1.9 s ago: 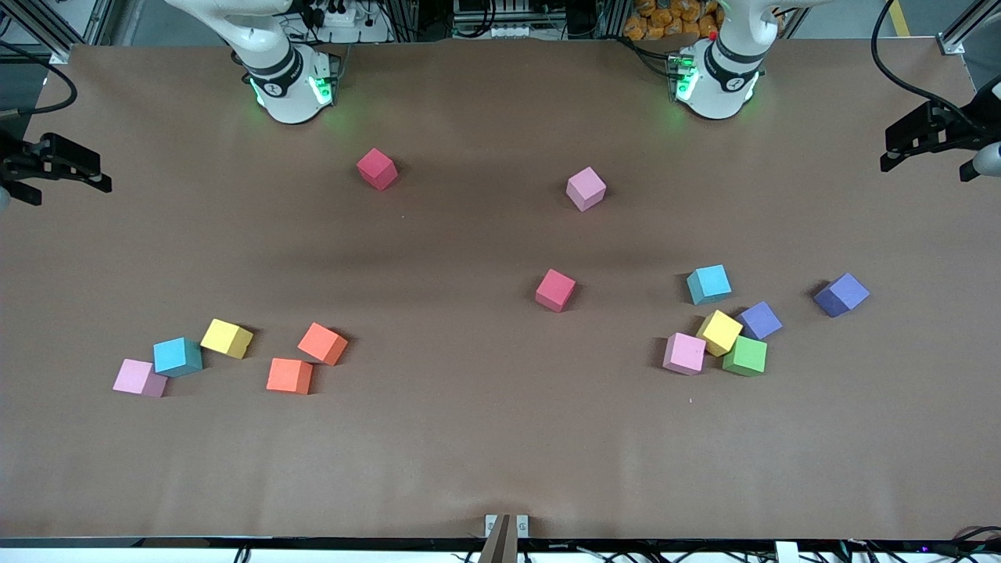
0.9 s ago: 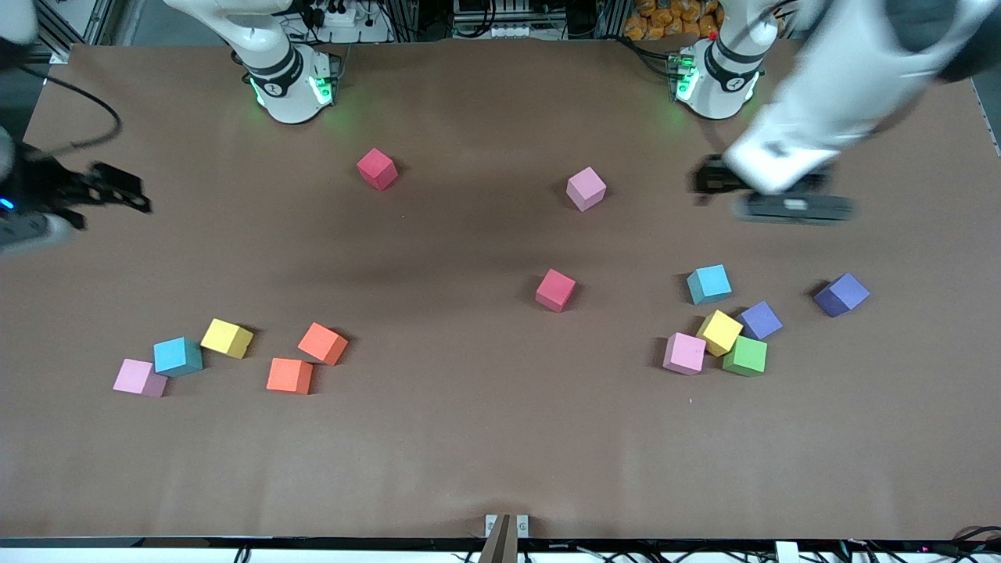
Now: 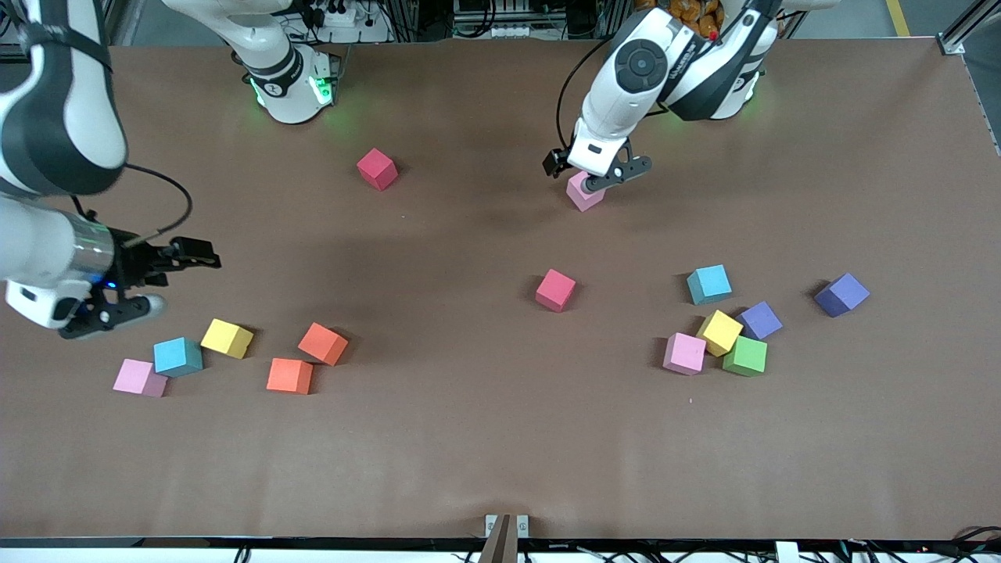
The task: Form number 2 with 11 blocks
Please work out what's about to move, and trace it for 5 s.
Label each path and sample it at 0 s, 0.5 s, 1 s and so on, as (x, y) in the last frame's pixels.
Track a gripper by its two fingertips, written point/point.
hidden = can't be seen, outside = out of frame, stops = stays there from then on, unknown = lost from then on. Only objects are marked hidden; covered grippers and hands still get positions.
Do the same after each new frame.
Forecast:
pink cube: (585, 188) (585, 188) (585, 188) (585, 188) (586, 191) (585, 194) (552, 194) (505, 176) (494, 172) stops
yellow cube: (227, 339) (227, 339) (227, 339) (227, 339) (228, 339) (230, 341) (228, 347) (237, 342) (267, 326) (309, 311) (347, 293)
robot's left gripper: (555, 176)/(594, 161) (566, 178)/(602, 163) (561, 184)/(595, 170) (563, 187)/(596, 172) (566, 193)/(598, 176) (564, 196)/(593, 181) (538, 194)/(557, 182) (487, 175)/(500, 158) (483, 179)/(488, 158) stops
robot's right gripper: (167, 279)/(216, 262) (187, 314)/(231, 291) (184, 341)/(219, 310) (197, 361)/(222, 325) (208, 358)/(227, 319) (215, 365)/(232, 326) (220, 358)/(231, 335) (228, 353)/(238, 329) (259, 336)/(268, 311) (301, 322)/(309, 296) (339, 303)/(347, 278)

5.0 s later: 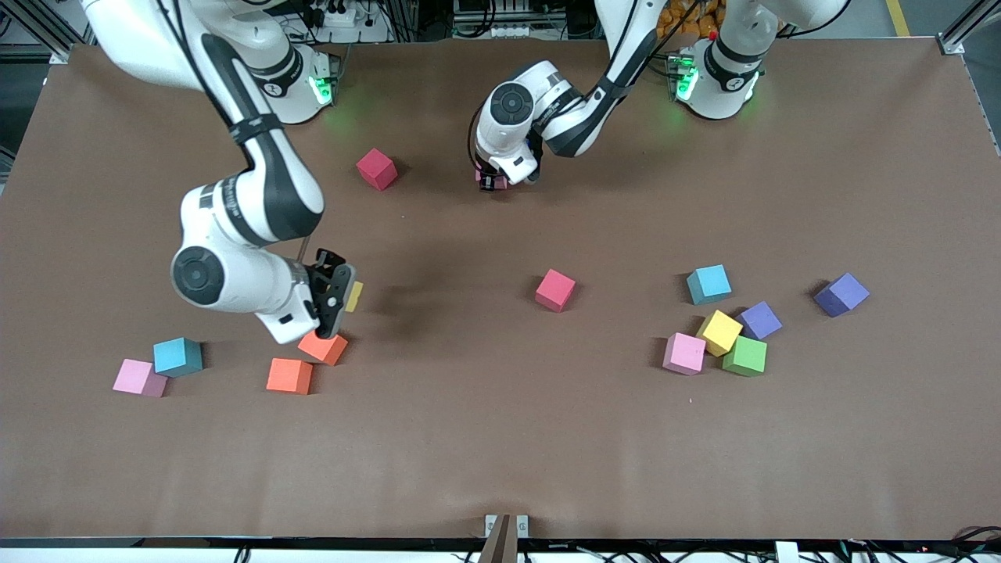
yellow cube: (346, 294) (377, 278) (404, 258) (424, 233) (445, 208) (452, 193) (453, 188) (456, 185) (460, 181) stops
robot's left gripper: (483, 184)/(485, 163) (484, 188)/(487, 158) (484, 181)/(488, 145) (490, 185)/(498, 147) (537, 234)/(552, 196) (561, 278)/(580, 241) (569, 306)/(588, 269) (563, 315)/(581, 277) (553, 314)/(571, 277) stops
robot's right gripper: (337, 304)/(345, 279) (370, 292)/(379, 267) (403, 266)/(408, 242) (428, 243)/(430, 220) (447, 214)/(451, 193) (448, 202)/(451, 181) (451, 197)/(455, 177) (458, 186)/(462, 166) (460, 188)/(464, 169) stops

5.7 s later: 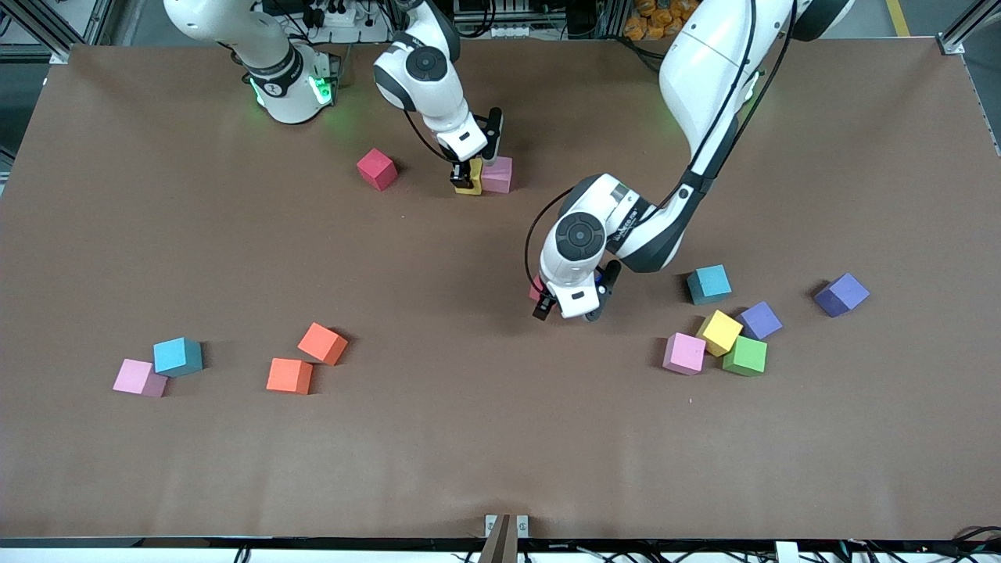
red cube: (547, 288) (545, 285) (542, 282) (541, 264) (541, 226) (543, 192) (543, 178) (539, 174) (536, 172) (532, 169) (527, 171)
robot's left gripper: (543, 309)/(560, 273) (540, 297)/(558, 262) (537, 295)/(555, 261) (538, 288)/(550, 267) (540, 242)/(554, 222) (540, 200)/(548, 178) (545, 194)/(549, 171) (535, 179)/(540, 157) (530, 172)/(535, 151) (531, 179)/(534, 157) (526, 185)/(529, 162)
robot's right gripper: (469, 186)/(473, 167) (468, 190)/(474, 158) (468, 185)/(475, 152) (467, 182)/(474, 148) (448, 199)/(459, 164) (393, 249)/(417, 214) (313, 314)/(347, 282) (310, 357)/(335, 320) (312, 359)/(336, 323) (324, 360)/(344, 324) (330, 362)/(344, 338)

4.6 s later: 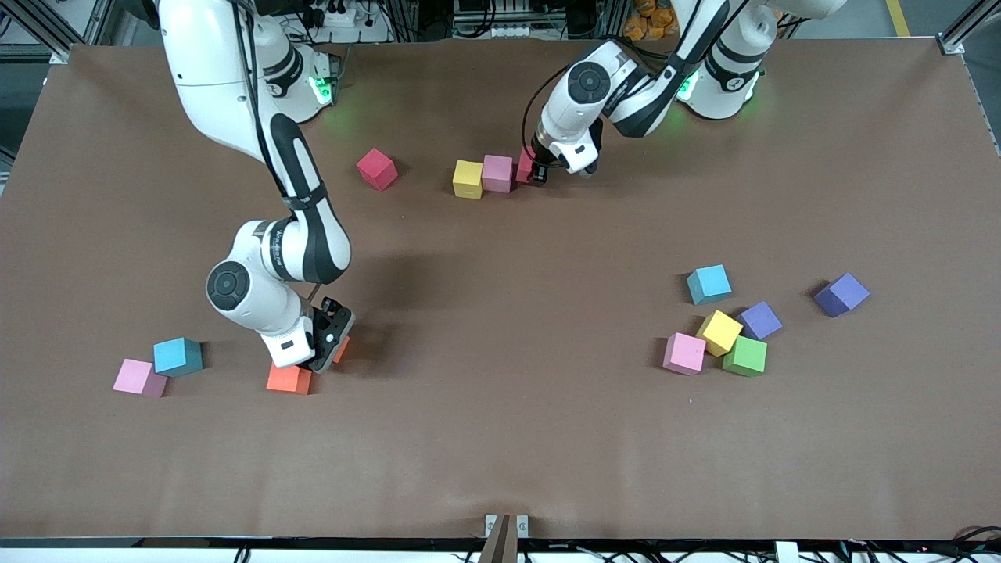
orange cube: (327, 344) (331, 347) (343, 348) (369, 337) (394, 320) (414, 304) (430, 286) (435, 280) (445, 270) (458, 257) (472, 248)
robot's right gripper: (325, 360)/(344, 327) (331, 363)/(344, 339) (339, 363)/(353, 339) (364, 354)/(379, 330) (390, 333)/(409, 312) (406, 316)/(428, 300) (422, 298)/(446, 285) (427, 290)/(452, 279) (435, 275)/(461, 265) (447, 258)/(473, 250) (457, 256)/(484, 253)

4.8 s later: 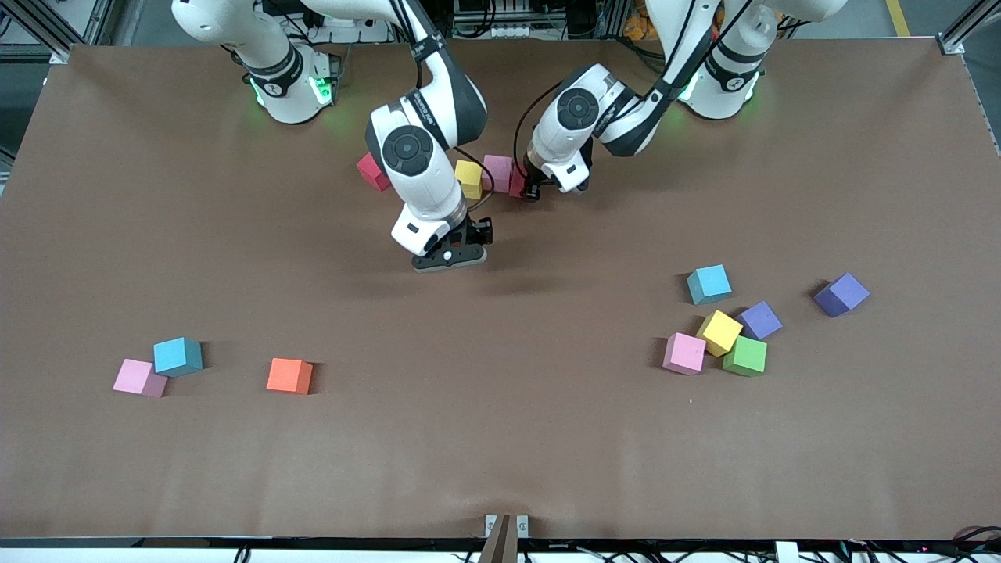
orange cube: (465, 250) (480, 244) (492, 240) (498, 236) (507, 230) (516, 223) (520, 215) (522, 206) stops
robot's left gripper: (524, 195)/(526, 173) (523, 199)/(529, 165) (523, 204)/(529, 169) (538, 207)/(545, 171) (576, 216)/(592, 179) (620, 237)/(646, 208) (644, 243)/(683, 228) (696, 252)/(738, 251) (700, 263)/(741, 262) (696, 280)/(736, 277) (691, 284)/(730, 279)
robot's right gripper: (453, 254)/(479, 250) (464, 254)/(491, 253) (480, 244)/(507, 245) (485, 243)/(511, 244) (495, 237)/(521, 239) (505, 230)/(530, 231) (508, 221)/(533, 221) (510, 212)/(534, 212) stops

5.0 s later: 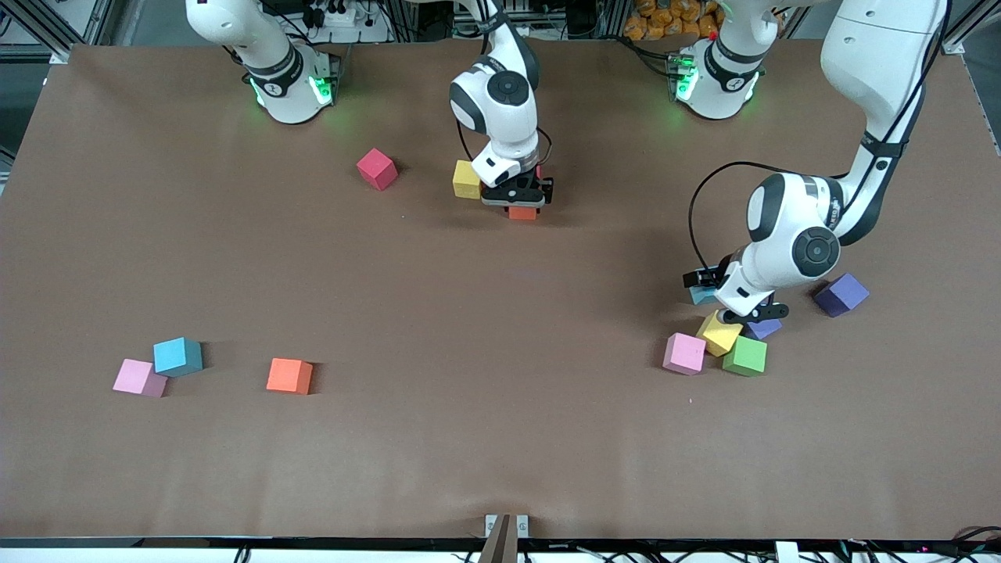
light blue cube: (709, 285) (708, 285) (707, 286) hidden hidden hidden hidden hidden (524, 238) stops
robot's left gripper: (691, 284)/(729, 279) (695, 287)/(725, 283) (699, 288)/(720, 286) (663, 286)/(686, 285) (583, 263)/(607, 261) (549, 248)/(572, 247) (515, 240)/(537, 240) (509, 238)/(531, 239) (509, 234)/(530, 234) stops
robot's right gripper: (509, 208)/(537, 209) (504, 209)/(541, 212) (489, 226)/(529, 225) (418, 278)/(459, 265) (354, 323)/(389, 292) (306, 351)/(331, 311) (280, 385)/(297, 342) (282, 403)/(294, 361) (288, 402)/(298, 359) (290, 397)/(298, 363) (298, 396)/(304, 368)

